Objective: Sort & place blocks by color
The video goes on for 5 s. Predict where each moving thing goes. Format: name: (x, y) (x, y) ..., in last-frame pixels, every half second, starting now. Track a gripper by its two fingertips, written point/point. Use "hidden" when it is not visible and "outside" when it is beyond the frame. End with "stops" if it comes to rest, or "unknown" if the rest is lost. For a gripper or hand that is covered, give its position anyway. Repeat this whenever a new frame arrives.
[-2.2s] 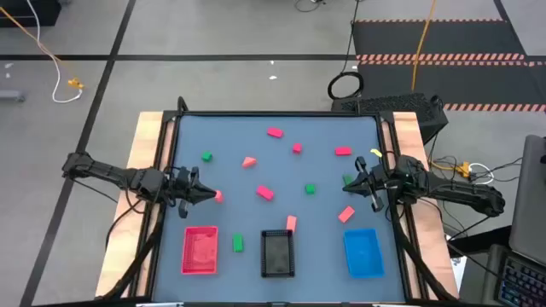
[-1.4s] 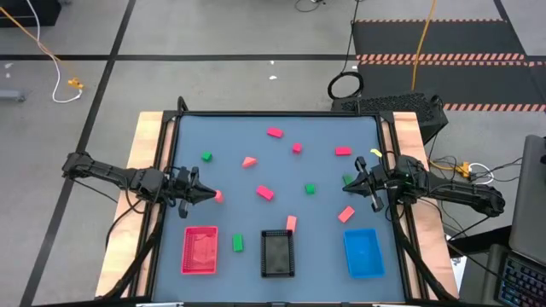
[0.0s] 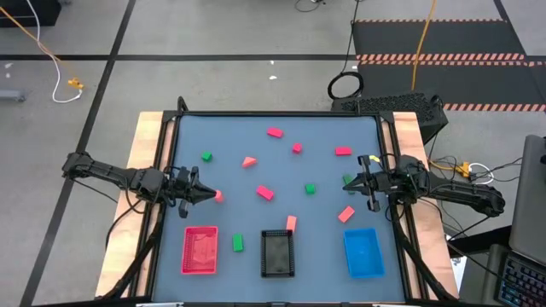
red rectangular block: (343, 151) (343, 151) (343, 151) (343, 151) (343, 151) (343, 151) (343, 151) (343, 151) (342, 151) (338, 155) (324, 173)
robot's left gripper: (216, 194)/(216, 196) (216, 189)/(216, 191) (215, 179)/(215, 181) (215, 139)/(222, 151) (229, 109)/(241, 119) (233, 113)/(243, 121) (231, 112)/(241, 121) (233, 114)/(243, 123) (233, 113)/(243, 123) (233, 113)/(243, 123) (229, 109)/(240, 118)
robot's right gripper: (343, 190)/(343, 190) (343, 188)/(343, 188) (346, 153)/(347, 152) (341, 133)/(348, 127) (329, 129)/(335, 122) (335, 140)/(340, 133) (341, 150)/(343, 142) (342, 152)/(346, 144) (341, 158)/(345, 148) (339, 160)/(341, 155) (319, 171)/(320, 165)

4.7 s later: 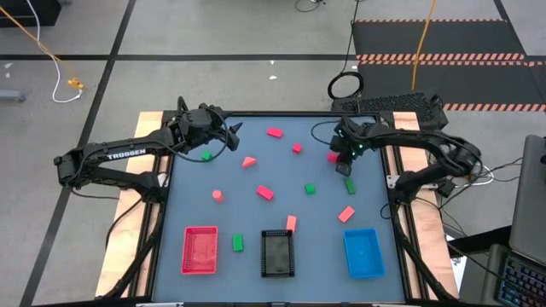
red rectangular block: (335, 158) (316, 184) (297, 210) (277, 235) (277, 241) (276, 247) (276, 253) stops
red rectangular block: (265, 193) (265, 193) (265, 193) (265, 193) (265, 193) (265, 193) (265, 193) (264, 194) (273, 210) (277, 231) (279, 242)
robot's left gripper: (233, 113)/(243, 123) (230, 106)/(241, 115) (243, 121)/(251, 131) (245, 143)/(252, 155) (248, 152)/(254, 164) (261, 177)/(260, 191) (266, 186)/(263, 198) (265, 191)/(263, 198) (269, 198)/(268, 205) (276, 232)/(274, 240) (280, 226)/(277, 247)
robot's right gripper: (335, 162)/(337, 157) (308, 187)/(308, 180) (290, 225)/(288, 218) (282, 240)/(280, 230) (277, 224)/(275, 212) (287, 186)/(289, 172) (296, 187)/(299, 174) (300, 188)/(303, 176) (301, 183)/(305, 171) stops

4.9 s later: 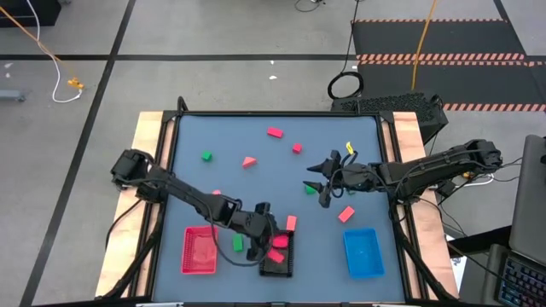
green cube: (310, 188) (310, 188) hidden hidden hidden hidden (330, 219) (343, 230) (357, 242) (358, 246) (358, 248)
robot's left gripper: (279, 229)/(276, 248) (282, 181)/(285, 203) (264, 145)/(270, 163) (264, 150)/(269, 168) (263, 149)/(268, 167) (257, 152)/(261, 170) stops
robot's right gripper: (304, 182)/(307, 170) (315, 174)/(322, 167) (305, 190)/(313, 185) (306, 190)/(314, 185) (315, 183)/(320, 180) (311, 195)/(314, 190) (337, 223)/(338, 218) (365, 245)/(367, 240) (367, 246)/(373, 237) (337, 243)/(336, 235) (331, 201)/(327, 189)

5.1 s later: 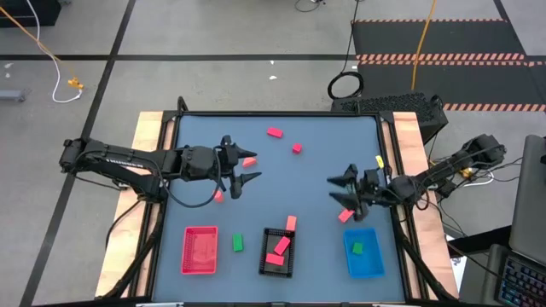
long green block: (349, 184) (349, 184) (349, 184) hidden hidden hidden (344, 203) (352, 229) (357, 245) (365, 247) (368, 247)
robot's right gripper: (329, 191)/(327, 179) (327, 162)/(337, 153) (340, 175)/(350, 168) (345, 183)/(355, 176) (348, 189)/(356, 184) (353, 191)/(356, 188) (349, 214)/(352, 211) (362, 242)/(365, 239) (366, 251)/(372, 246) (356, 252)/(363, 246) (332, 223)/(335, 214)

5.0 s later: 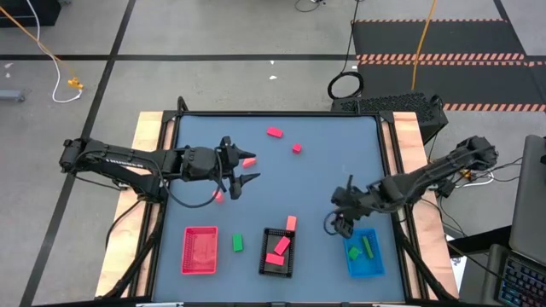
salmon rectangular block: hidden (346, 214) (346, 214) hidden hidden hidden hidden (287, 211) (283, 210) (280, 209) (277, 207)
robot's left gripper: (256, 156)/(261, 174) (256, 156)/(260, 174) (256, 154)/(260, 172) (254, 155)/(259, 173) (255, 155)/(259, 173) (257, 154)/(261, 173) (270, 181)/(268, 200) (274, 193)/(270, 212) (277, 189)/(274, 208) (284, 198)/(278, 216) (281, 203)/(278, 211)
robot's right gripper: (332, 223)/(335, 214) (340, 212)/(337, 200) (349, 214)/(343, 204) (351, 216)/(345, 207) (348, 214)/(345, 208) (332, 204)/(330, 198) (294, 208)/(293, 202) (286, 207)/(284, 203) (286, 207)/(283, 204) (279, 211)/(276, 208) (278, 212)/(275, 209)

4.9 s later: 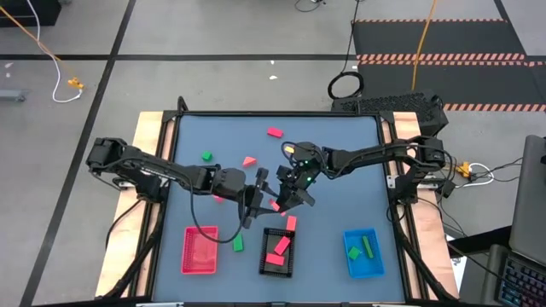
salmon rectangular block: (277, 207) (276, 206) (244, 199) (210, 229) (203, 249) (199, 261) stops
robot's left gripper: (282, 199)/(278, 211) (279, 206)/(278, 209) (246, 198)/(245, 201) (212, 230)/(213, 233) (196, 246)/(198, 251) (200, 230)/(208, 246) (211, 187)/(218, 200) (212, 185)/(221, 201) (214, 189)/(220, 200) (219, 192)/(222, 198) (217, 196)/(221, 202)
robot's right gripper: (278, 212)/(275, 209) (277, 211)/(273, 207) (278, 211)/(273, 205) (270, 198)/(267, 189) (269, 192)/(267, 183) (268, 187)/(266, 179) (272, 190)/(270, 181) stops

